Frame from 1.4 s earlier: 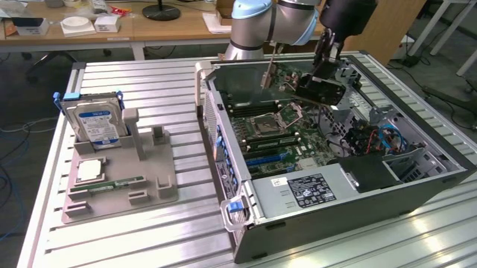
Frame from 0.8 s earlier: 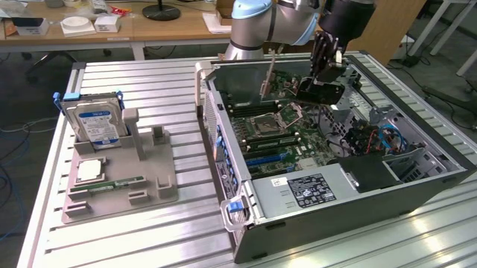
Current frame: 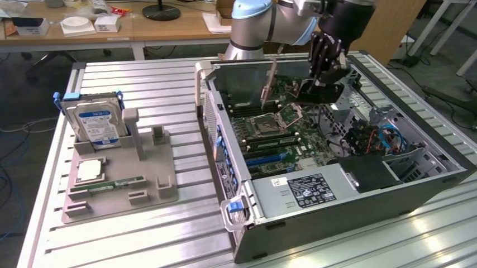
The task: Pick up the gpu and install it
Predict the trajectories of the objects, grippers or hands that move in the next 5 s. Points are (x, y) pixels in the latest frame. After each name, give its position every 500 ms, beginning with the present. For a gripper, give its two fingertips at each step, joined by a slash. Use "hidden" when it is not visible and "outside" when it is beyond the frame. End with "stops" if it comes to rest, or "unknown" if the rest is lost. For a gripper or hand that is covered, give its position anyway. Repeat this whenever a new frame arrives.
green graphics card with black heatsink: (302, 89) (302, 90) (301, 92) (301, 93) (301, 97) (300, 101) (300, 105) (296, 109) (291, 112) (287, 116) (282, 119)
gripper: (310, 88)/(312, 93) (310, 89)/(313, 94) (310, 90)/(313, 95) (309, 90)/(313, 96) (309, 92)/(312, 97) (310, 98)/(313, 103) (309, 103)/(313, 108) (305, 106)/(308, 112) (301, 109)/(304, 115) (294, 113)/(297, 119) (289, 116)/(292, 122)

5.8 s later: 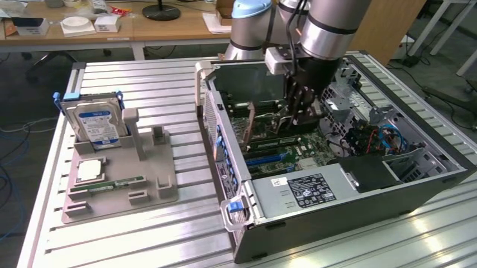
green graphics card with black heatsink: (280, 126) (278, 129) (276, 131) (276, 133) (275, 135) (274, 137) (273, 139) (271, 141) (270, 143) (268, 145) (267, 146)
gripper: (288, 123)/(291, 129) (284, 126)/(287, 131) (283, 127)/(286, 133) (282, 129)/(285, 135) (282, 132)/(285, 138) (280, 133)/(283, 139) (280, 136)/(283, 142) (278, 138)/(281, 144) (275, 140)/(278, 146) stops

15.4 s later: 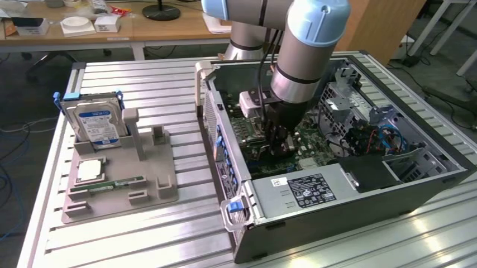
gripper: (267, 151)/(270, 157) (267, 150)/(270, 157) (268, 145)/(272, 153) (270, 139)/(274, 148) (271, 136)/(275, 144) (272, 137)/(275, 143) (273, 140)/(273, 140) (264, 142)/(264, 142) (260, 141)/(260, 141) (257, 139)/(257, 139) (252, 140)/(252, 140)

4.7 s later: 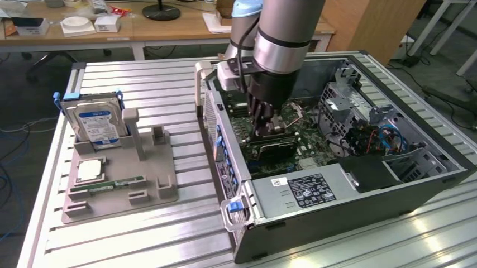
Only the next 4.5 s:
gripper: (255, 140)/(255, 140) (250, 141)/(250, 141) (244, 142)/(244, 142) (241, 141)/(241, 141) (239, 141)/(239, 141) (238, 141)/(238, 141) (237, 141)/(237, 141) stops

